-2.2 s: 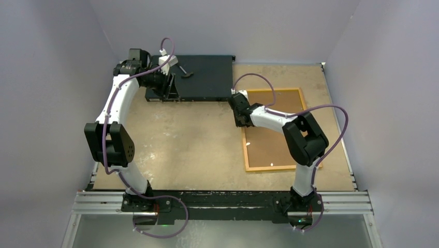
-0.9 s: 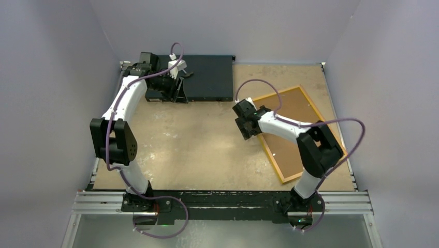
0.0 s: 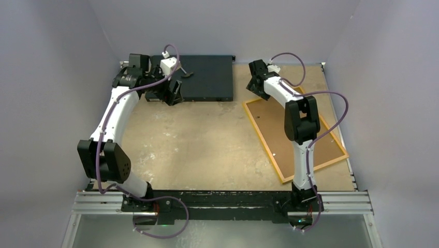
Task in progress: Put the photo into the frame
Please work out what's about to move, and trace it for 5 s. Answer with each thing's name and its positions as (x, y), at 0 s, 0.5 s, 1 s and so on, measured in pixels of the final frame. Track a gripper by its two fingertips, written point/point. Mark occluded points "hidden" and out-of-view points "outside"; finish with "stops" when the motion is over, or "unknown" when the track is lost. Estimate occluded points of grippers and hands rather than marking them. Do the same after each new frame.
yellow picture frame with photo: (293, 130) (293, 130) (293, 127) (294, 119) (292, 120) (285, 125) (267, 135) stops
robot's left gripper: (170, 89)/(183, 100) (174, 93)/(185, 103) (175, 95)/(186, 103) (176, 95)/(186, 103) (177, 96)/(186, 104) (177, 97)/(186, 105) (185, 111)/(193, 117) (201, 127)/(208, 132) (211, 130)/(214, 133) stops
robot's right gripper: (254, 90)/(265, 97) (262, 90)/(271, 96) (263, 94)/(268, 97) (261, 96)/(261, 96) (249, 112)/(250, 112) (243, 122)/(243, 122) (225, 139)/(226, 139) (231, 142)/(235, 142) (229, 144)/(233, 144) (229, 142)/(233, 142) (226, 141)/(230, 141)

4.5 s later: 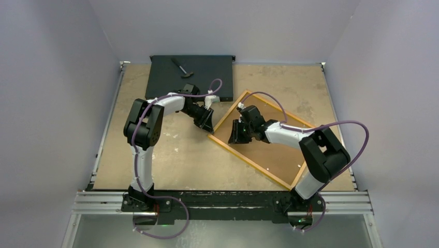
robot's right gripper: (229, 142)/(233, 142) (227, 141)/(231, 141) (223, 141)/(227, 141) (221, 142)/(224, 142) (222, 144)/(226, 143) (222, 145)/(225, 144) (224, 144)/(226, 144) (224, 147)/(228, 146) (242, 122)/(249, 123) (283, 116)/(290, 125) (280, 105)/(287, 114)

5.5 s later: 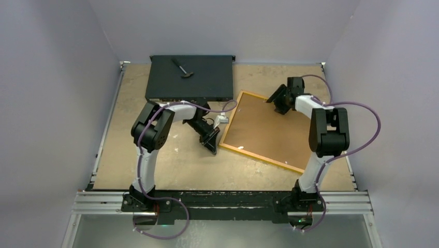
yellow picture frame with photo: (275, 130) (275, 130) (275, 130) (275, 130) (275, 130) (275, 130) (275, 130) (275, 130) (275, 131) (270, 138) (259, 143)
robot's left gripper: (216, 152)/(216, 153) (217, 113)/(219, 115) (230, 117)/(232, 118) (230, 117)/(231, 118) (230, 118)/(231, 118) (230, 118)/(231, 118) (228, 118)/(230, 119) (198, 96)/(208, 103) (158, 86)/(173, 93) (153, 87)/(169, 95) (160, 89)/(173, 101)
robot's right gripper: (268, 102)/(275, 109) (251, 103)/(258, 108) (241, 105)/(247, 110) (237, 105)/(242, 109) (235, 104)/(240, 109) (232, 104)/(237, 108) (234, 105)/(241, 108) (227, 138)/(238, 133) (230, 149)/(234, 146) (222, 159)/(224, 157) (215, 170)/(217, 168)

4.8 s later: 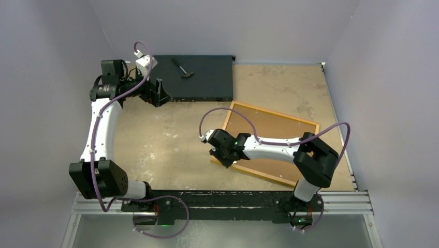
yellow picture frame with photo: (268, 142) (242, 147) (235, 149) (235, 149) (235, 149) (235, 149) (235, 149) (232, 145) (229, 143) (227, 143) (224, 141)
robot's left gripper: (158, 88)/(172, 98) (165, 100)/(173, 116) (169, 124)/(169, 147) (171, 129)/(170, 152) (171, 126)/(170, 149) (169, 122)/(168, 145) (178, 142)/(171, 162) (184, 139)/(177, 155) (183, 135)/(182, 138) (181, 131)/(179, 135) (179, 127)/(178, 132)
robot's right gripper: (223, 165)/(225, 162) (197, 168)/(198, 165) (187, 138)/(187, 138) (213, 168)/(218, 159) (216, 181)/(221, 173) (218, 180)/(218, 179) (209, 168)/(209, 168) (206, 160)/(206, 160) (203, 158)/(205, 154) (199, 161)/(208, 142) (207, 146)/(208, 143)

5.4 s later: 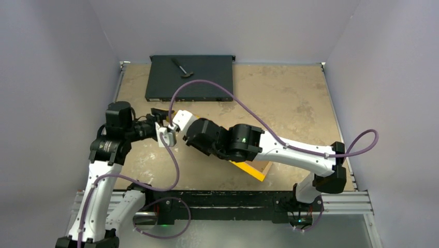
yellow picture frame with photo: (221, 139) (219, 124) (222, 118) (215, 123) (209, 135) (210, 138) (212, 140) (214, 141) (218, 143) stops
robot's left gripper: (175, 112)/(176, 125) (167, 88)/(180, 111) (158, 96)/(172, 110) (155, 105)/(165, 116) (145, 114)/(154, 122) (147, 129)/(153, 138) (157, 134)/(162, 145) (161, 133)/(166, 144) (165, 133)/(170, 144) (162, 134)/(168, 144) (144, 116)/(160, 122)
robot's right gripper: (199, 139)/(202, 134) (208, 95)/(212, 92) (225, 88)/(228, 86) (222, 92)/(225, 89) (214, 104)/(216, 102) (207, 110)/(208, 107) (209, 110)/(211, 108) (212, 112)/(214, 109) (211, 114)/(215, 108) (223, 102)/(238, 97) (275, 106)/(293, 112)

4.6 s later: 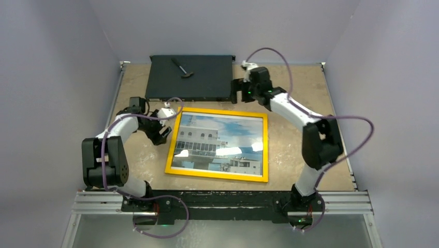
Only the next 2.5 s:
robot's left gripper: (158, 130)/(166, 142) (146, 118)/(162, 123) (149, 119)/(166, 120) (153, 116)/(172, 119) (150, 114)/(169, 116) (150, 115)/(169, 117)
robot's right gripper: (231, 98)/(247, 95) (277, 107)/(295, 113) (297, 96)/(314, 106) (300, 99)/(318, 108) (289, 105)/(308, 110) (285, 104)/(304, 106)

